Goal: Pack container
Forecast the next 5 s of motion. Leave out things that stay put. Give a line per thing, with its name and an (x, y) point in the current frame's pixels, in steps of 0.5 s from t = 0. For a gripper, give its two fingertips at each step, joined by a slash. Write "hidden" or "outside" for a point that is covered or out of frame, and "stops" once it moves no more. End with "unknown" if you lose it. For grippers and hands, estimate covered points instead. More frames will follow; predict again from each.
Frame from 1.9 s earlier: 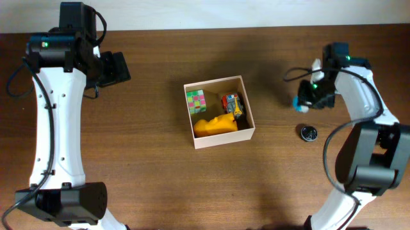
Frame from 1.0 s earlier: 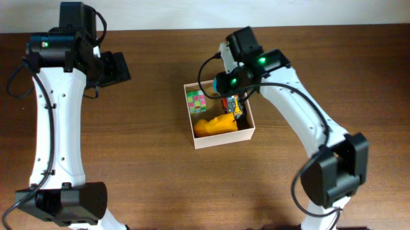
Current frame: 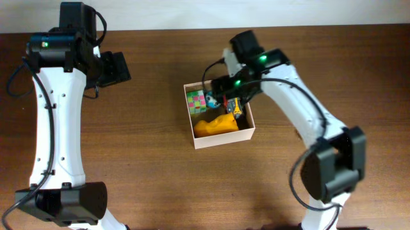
robot's right gripper: (216, 94)/(243, 87) (297, 87)/(328, 95) (293, 117)/(319, 128) (294, 126)/(320, 135) (294, 128)/(318, 137) (295, 130)/(315, 138) (296, 130)/(314, 137) (298, 133)/(312, 139) (298, 119)/(317, 126) (295, 127)/(316, 135) (297, 129)/(313, 136)

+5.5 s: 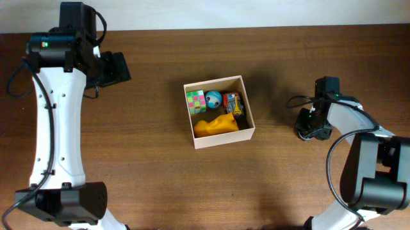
black round toy: (306, 132) hidden hidden hidden hidden (201, 116) stops
robot's right gripper: (298, 129)/(311, 134) (303, 116)/(316, 121) (256, 85)/(271, 85) (203, 107)/(218, 102) (201, 117)/(227, 105) (233, 101)/(269, 85) (299, 102)/(351, 89) (360, 117)/outside (323, 130)/(364, 137) (302, 153)/(338, 157) (296, 157)/(330, 161)

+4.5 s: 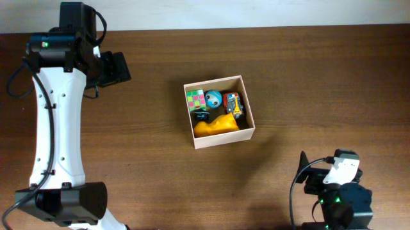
robot's left gripper: (87, 87)/(123, 76) (87, 87)/(123, 76) (87, 87)/(123, 76) (87, 87)/(123, 76) (87, 87)/(123, 76) (87, 83)/(123, 72) (66, 43)/(110, 42) (71, 111)/(113, 109) (97, 159)/(134, 160) (105, 170)/(139, 170) (109, 172)/(142, 172)
robot's right gripper: (302, 153)/(338, 157) (296, 157)/(330, 161) (293, 158)/(326, 161) (291, 161)/(323, 164) stops

